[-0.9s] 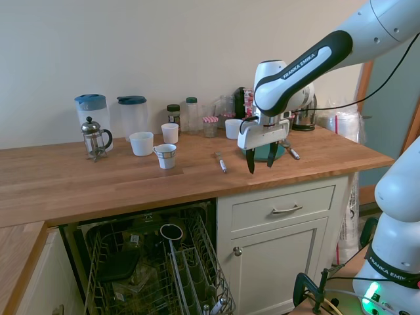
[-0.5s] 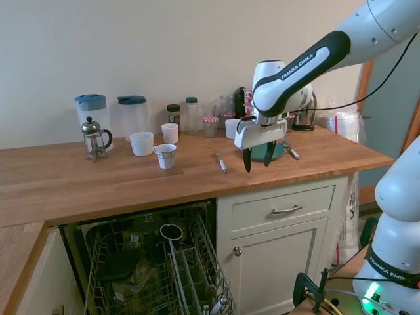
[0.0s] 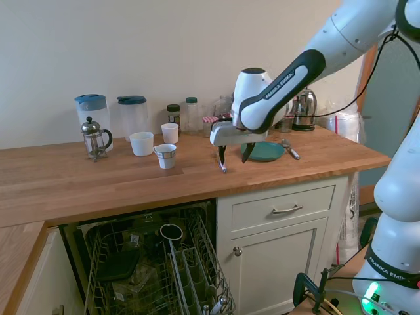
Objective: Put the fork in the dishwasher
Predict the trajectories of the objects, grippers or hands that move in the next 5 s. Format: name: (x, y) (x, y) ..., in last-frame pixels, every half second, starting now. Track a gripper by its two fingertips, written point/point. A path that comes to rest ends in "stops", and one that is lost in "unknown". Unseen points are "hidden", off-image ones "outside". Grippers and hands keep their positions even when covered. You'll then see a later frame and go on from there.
fork with white handle: (222, 163) (222, 163) (222, 163) (222, 163) (222, 163) (223, 160) (224, 156) (224, 154) (216, 170) (208, 199) (204, 223)
robot gripper with black fingers: (223, 165)/(243, 163) (215, 165)/(235, 164) (210, 167)/(231, 166) (210, 167)/(230, 165) (217, 165)/(230, 165) (220, 161)/(229, 161) (222, 157)/(227, 157) (222, 155)/(224, 154) (214, 170)/(216, 169) (207, 198)/(209, 196) (202, 223)/(204, 220)

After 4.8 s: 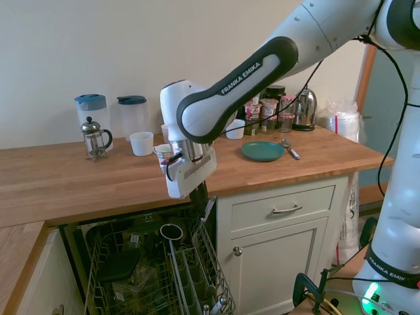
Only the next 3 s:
fork with white handle: (204, 219) (203, 231) (201, 243) (200, 254) (197, 262) (196, 275) (196, 283)
robot gripper with black fingers: (203, 217)/(205, 215) (200, 231)/(202, 228) (198, 245)/(200, 242) (196, 257)/(198, 255) (194, 263)/(197, 257) (188, 259)/(197, 241) (180, 246)/(193, 220)

